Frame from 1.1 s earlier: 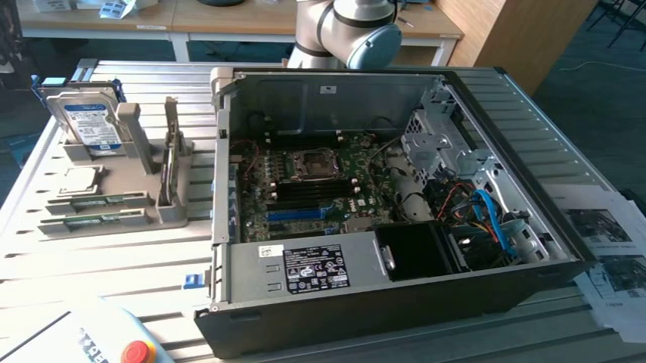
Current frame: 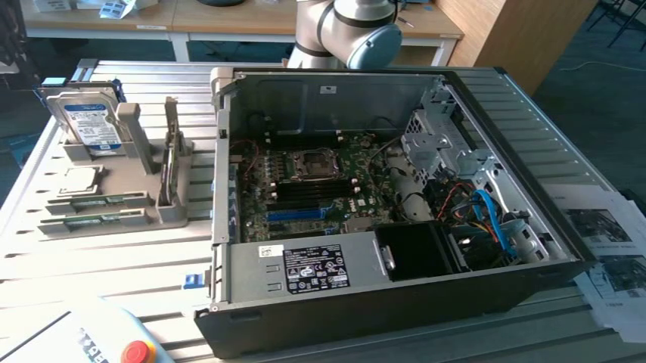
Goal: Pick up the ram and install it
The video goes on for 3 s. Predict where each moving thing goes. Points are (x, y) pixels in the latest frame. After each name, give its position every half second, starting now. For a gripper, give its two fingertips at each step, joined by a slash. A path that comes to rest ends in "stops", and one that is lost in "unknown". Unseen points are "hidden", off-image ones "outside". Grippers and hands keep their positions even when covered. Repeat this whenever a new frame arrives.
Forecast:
gripper: (31, 91)/(31, 92) (36, 92)/(36, 92) (41, 92)/(41, 92) stops

